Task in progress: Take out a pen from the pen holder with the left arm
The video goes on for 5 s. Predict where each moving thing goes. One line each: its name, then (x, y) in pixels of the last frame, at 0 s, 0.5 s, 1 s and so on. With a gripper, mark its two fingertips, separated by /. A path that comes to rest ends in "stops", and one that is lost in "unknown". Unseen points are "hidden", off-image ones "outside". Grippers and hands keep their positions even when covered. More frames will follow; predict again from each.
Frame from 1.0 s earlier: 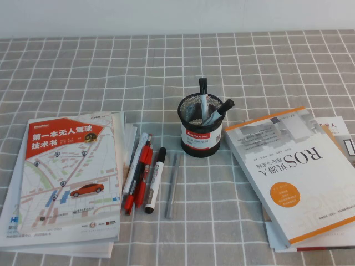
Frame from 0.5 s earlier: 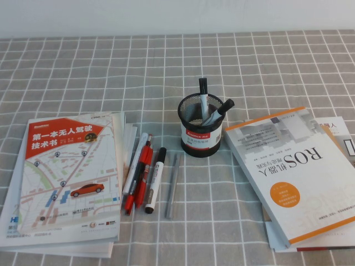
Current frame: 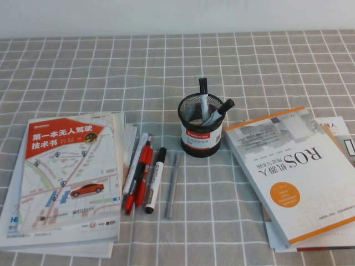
white marker with black cap: (211, 119) (211, 119) (211, 119) (211, 119) (211, 119) (211, 119) (211, 119) (211, 119) (211, 119) (212, 119) (214, 105)
black robot gripper: outside outside outside (70, 123)/(68, 115) (157, 111)/(152, 105) (219, 89)/(206, 71) (240, 92)/(224, 70) (235, 108)/(220, 88) (232, 109)/(218, 89) (234, 108)/(224, 95) (236, 91)/(228, 83)

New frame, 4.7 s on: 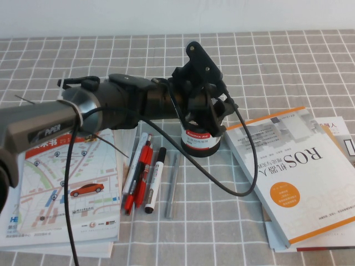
white marker with black cap: (212, 119) (215, 96) (218, 73) (163, 110) (121, 143) (133, 156) (144, 162) (155, 167) stops
black robot gripper: (235, 108)/(227, 100) (236, 80)/(229, 71) (237, 51)/(231, 43) (184, 84)/(175, 78) (141, 114)/(130, 110) (143, 131)/(130, 131) (147, 116)/(135, 117) (150, 94)/(139, 95) outside outside outside

